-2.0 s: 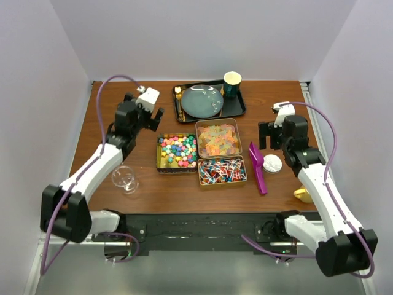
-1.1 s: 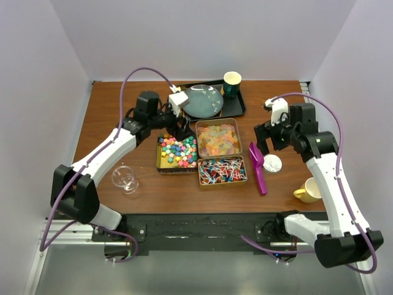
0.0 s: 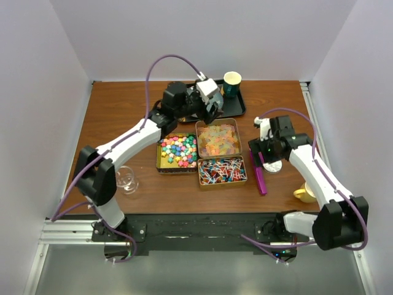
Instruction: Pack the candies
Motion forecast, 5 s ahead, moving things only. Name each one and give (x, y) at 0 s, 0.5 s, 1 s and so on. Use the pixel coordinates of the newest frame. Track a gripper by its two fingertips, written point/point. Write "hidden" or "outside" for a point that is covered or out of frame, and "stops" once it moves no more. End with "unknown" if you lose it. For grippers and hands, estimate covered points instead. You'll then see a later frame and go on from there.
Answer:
purple plastic scoop: (258, 166) (258, 166) (258, 166) (258, 166) (256, 164) (234, 154) (220, 149) (221, 153) (227, 155) (231, 150) (234, 149)
robot's left gripper: (213, 98)/(223, 112) (187, 88)/(199, 100) (168, 87)/(182, 98) (165, 88)/(179, 98) (170, 93)/(183, 103) (192, 119)/(196, 130) (204, 133)/(204, 145) (191, 125)/(194, 137) (135, 162)/(139, 173) (127, 183)/(130, 189) (127, 186)/(127, 186)
robot's right gripper: (254, 164)/(270, 158) (253, 169)/(266, 164) (251, 175)/(262, 170) (253, 176)/(261, 172) (259, 173)/(263, 172) (235, 171)/(237, 168) (225, 163)/(226, 160) (227, 166)/(228, 163) (237, 163)/(239, 160) stops

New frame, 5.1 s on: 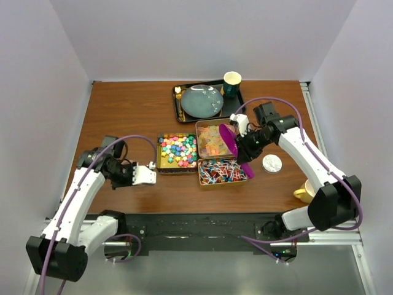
clear glass jar: hidden (166, 182) (184, 192) stops
robot's left gripper: (130, 183)/(130, 183) (169, 202)/(168, 202) (181, 199)/(181, 200) (181, 201)/(180, 206) (193, 138)/(195, 155) (196, 118)/(198, 129) (212, 124)/(212, 132) (218, 126)/(219, 133) (207, 114)/(208, 127) (215, 123)/(215, 132) (219, 128)/(219, 131)
robot's right gripper: (238, 162)/(240, 159) (239, 157)/(242, 155) (241, 159)/(244, 156) (244, 164)/(247, 162) (246, 154)/(248, 151) (242, 159)/(244, 156) (236, 159)/(238, 156) stops

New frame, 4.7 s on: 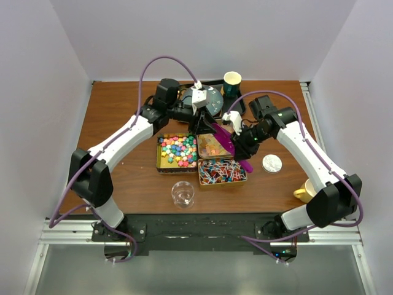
purple plastic scoop: (230, 146) (228, 147) (212, 136) (206, 126) (204, 126) (204, 126) (206, 127) (222, 135) (242, 143) (247, 151) (241, 159)
robot's left gripper: (218, 125)/(218, 132) (219, 130)/(219, 130) (198, 125)/(198, 125) (188, 120)/(188, 120) (187, 118)/(187, 118) (187, 120)/(187, 120) (185, 121)/(186, 120) (151, 123)/(157, 121) (145, 146)/(145, 146) (149, 161)/(149, 161) (155, 161)/(155, 161)
robot's right gripper: (235, 159)/(237, 156) (235, 161)/(237, 158) (235, 137)/(246, 120) (219, 140)/(226, 122) (212, 139)/(216, 123) (213, 137)/(215, 124) (217, 130)/(218, 125) (241, 138)/(240, 133) (256, 142)/(254, 138) (256, 149)/(253, 144) (252, 155)/(251, 151)

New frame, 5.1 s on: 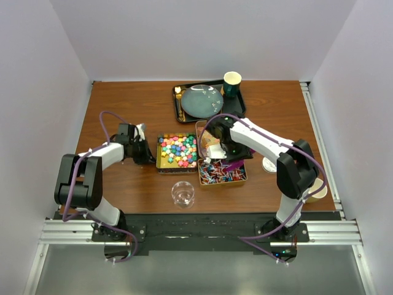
purple plastic scoop: (241, 160) (232, 167) (228, 170) (223, 171) (226, 172) (229, 172) (224, 168) (215, 161) (200, 170) (202, 171) (204, 171)
robot's left gripper: (155, 161)/(155, 161) (157, 161)/(157, 161) (157, 160)/(157, 160) (153, 157)/(155, 157) (149, 152)/(155, 152) (148, 149)/(153, 149) (146, 148)/(154, 147) (137, 135)/(148, 134) (130, 131)/(141, 129) (129, 129)/(140, 126) (128, 129)/(139, 126)
robot's right gripper: (251, 157)/(250, 152) (241, 165)/(239, 161) (237, 174)/(236, 169) (235, 175)/(234, 170) (236, 174)/(236, 170) (240, 176)/(239, 172) (237, 174)/(237, 170) (229, 162)/(227, 157) (219, 165)/(216, 161) stops

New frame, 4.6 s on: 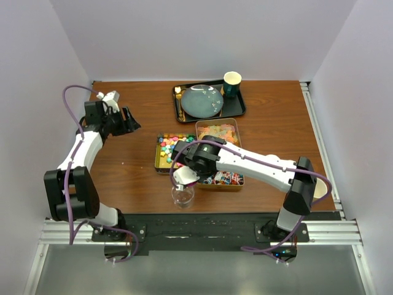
purple plastic scoop: (202, 171) (204, 170) (207, 169) (202, 161) (195, 148) (203, 140) (235, 128) (238, 125) (237, 126) (233, 130) (227, 137)
robot's left gripper: (129, 128)/(140, 126) (128, 129)/(139, 126) (129, 128)/(140, 126) (153, 133)/(153, 133) (176, 143)/(176, 143) (179, 142)/(179, 142) (158, 133)/(159, 133) (148, 154)/(151, 153) (153, 161)/(155, 160) stops
robot's right gripper: (218, 163)/(215, 158) (222, 163)/(218, 159) (222, 162)/(219, 158) (224, 148)/(223, 143) (207, 148)/(207, 143) (210, 142)/(211, 137) (249, 130)/(248, 125) (249, 119)/(248, 115) (248, 120)/(246, 116) (241, 123)/(239, 120) (239, 131)/(236, 128)

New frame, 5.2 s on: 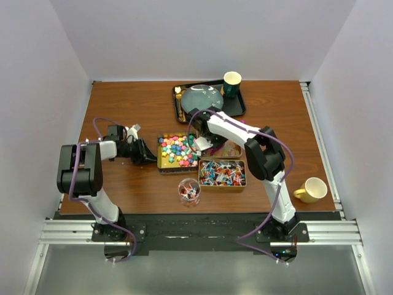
purple plastic scoop: (223, 141) (221, 144) (220, 146) (221, 145) (220, 142) (217, 143) (212, 162) (206, 169) (204, 169) hidden (195, 147)
robot's left gripper: (156, 161)/(157, 159) (155, 160)/(157, 159) (150, 159)/(153, 158) (149, 159)/(153, 157) (148, 157)/(153, 156) (145, 149)/(152, 147) (142, 141)/(150, 140) (142, 140)/(150, 139) (143, 141)/(150, 140) (157, 136)/(157, 136) (166, 138)/(166, 138)
robot's right gripper: (234, 135)/(231, 131) (234, 145)/(233, 141) (231, 149)/(230, 146) (234, 148)/(233, 144) (235, 147)/(235, 143) (228, 150)/(227, 145) (227, 158)/(224, 154) (225, 157)/(221, 153) (224, 155)/(221, 150) (221, 143)/(220, 137) (201, 144)/(200, 138)

